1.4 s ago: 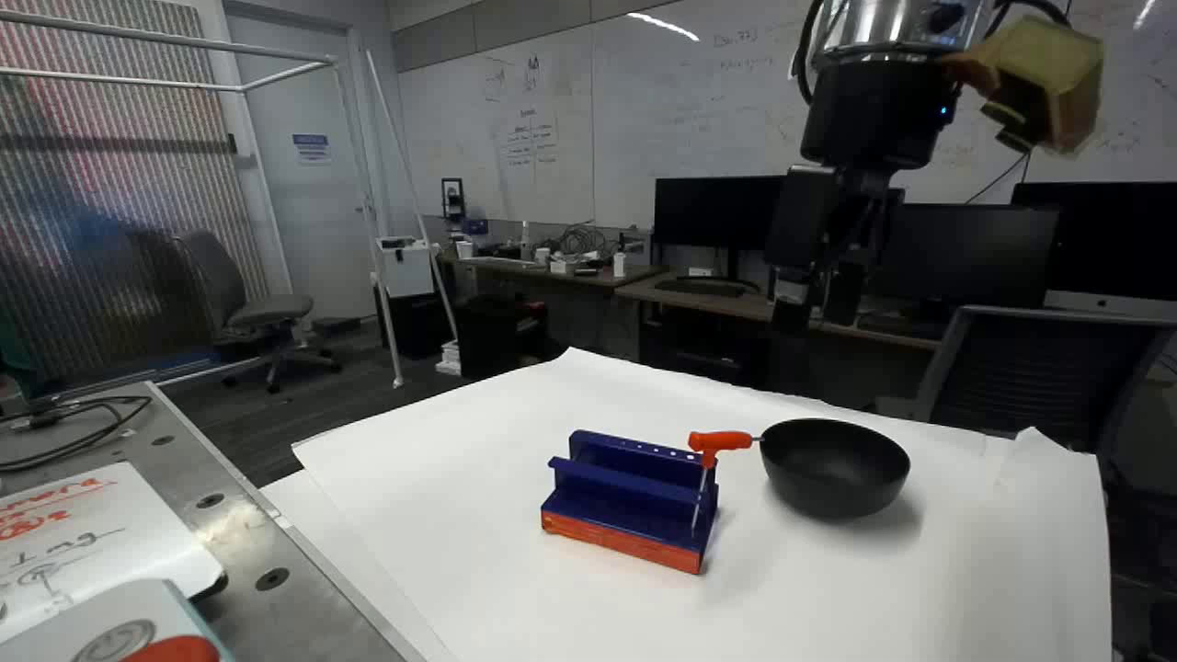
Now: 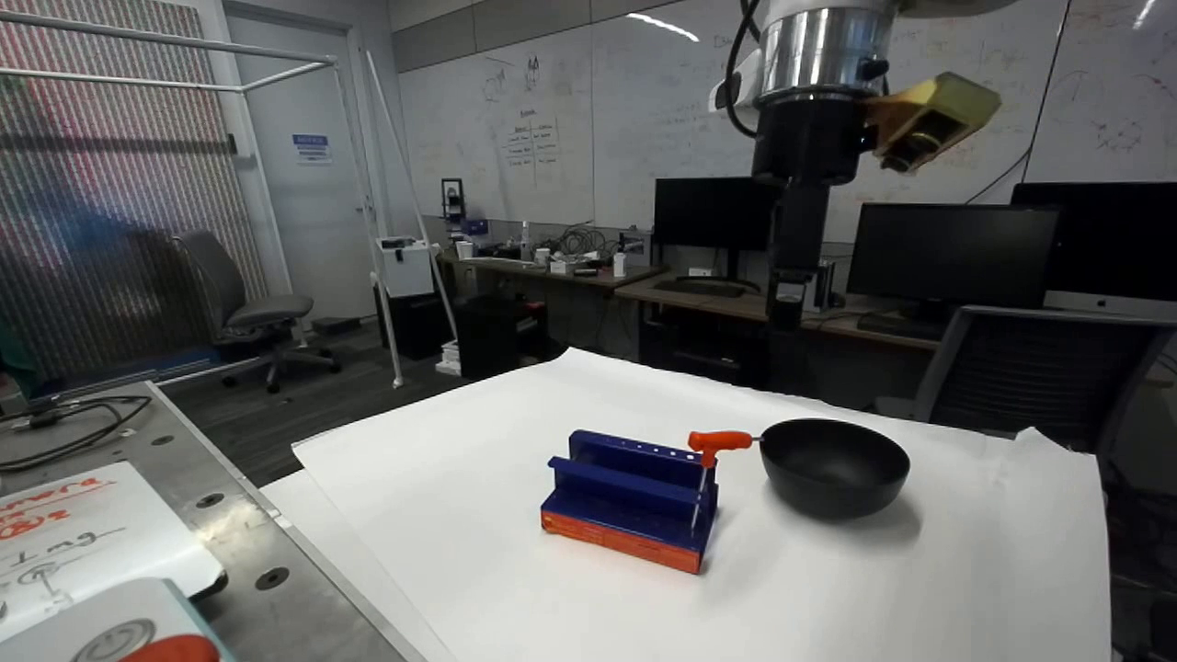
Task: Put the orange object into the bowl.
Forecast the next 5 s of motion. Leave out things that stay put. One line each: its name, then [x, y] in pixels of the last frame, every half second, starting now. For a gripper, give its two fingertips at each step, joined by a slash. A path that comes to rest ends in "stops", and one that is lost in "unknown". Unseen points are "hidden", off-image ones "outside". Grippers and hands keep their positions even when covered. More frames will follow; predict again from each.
orange T-handle hex key: [715, 452] [715, 452] [715, 452] [715, 452] [715, 452] [717, 456] [718, 420] [720, 364] [721, 307] [760, 326] [835, 335]
gripper: [777, 317]/[782, 333] [751, 363]/[790, 384] [725, 397]/[784, 423] [700, 427]/[757, 458] [703, 456]/[745, 482] [715, 468]/[727, 476] [712, 453]/[723, 460] [719, 362]/[724, 367] [716, 318]/[715, 324] [753, 338]/[747, 344] [831, 331]/[821, 338]

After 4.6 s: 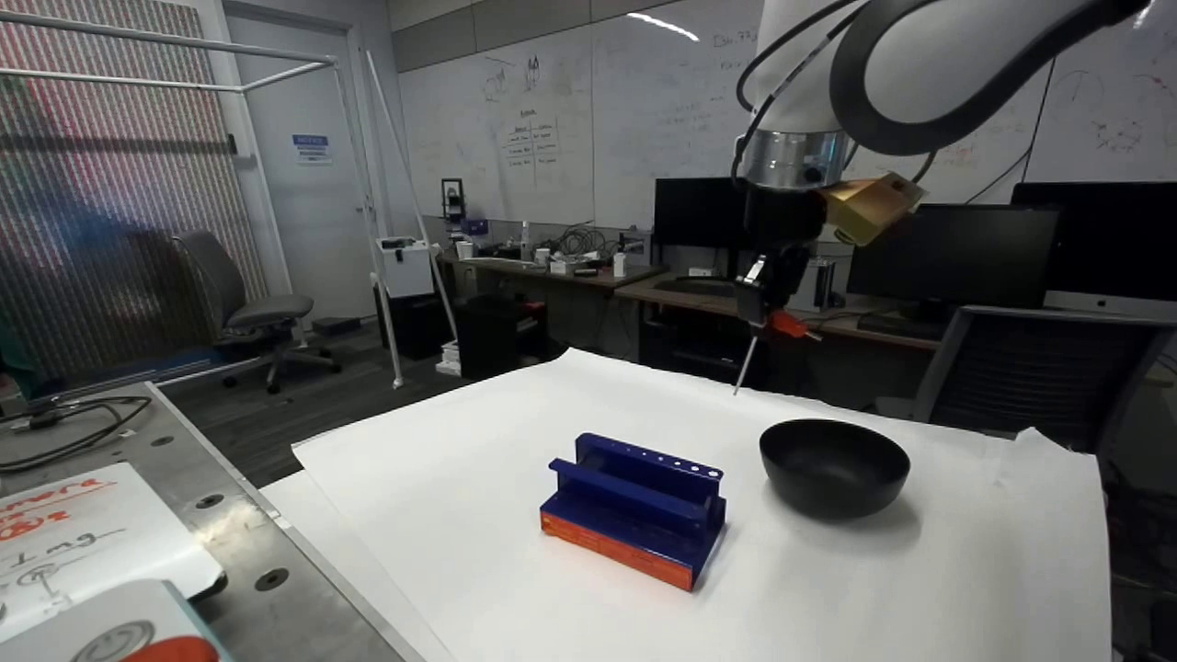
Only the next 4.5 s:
orange T-handle hex key: [769, 329] [851, 340] [919, 392] [902, 392] [888, 349] [855, 376] [828, 414] [816, 441] [813, 455] [810, 470]
gripper: [767, 333]/[760, 340] [848, 339]/[837, 346] [926, 394]/[913, 403] [915, 398]/[899, 407] [903, 356]/[886, 364] [868, 372]/[852, 380] [837, 425]/[823, 433] [830, 440]/[816, 447] [841, 430]/[797, 451] [826, 422]/[755, 446]

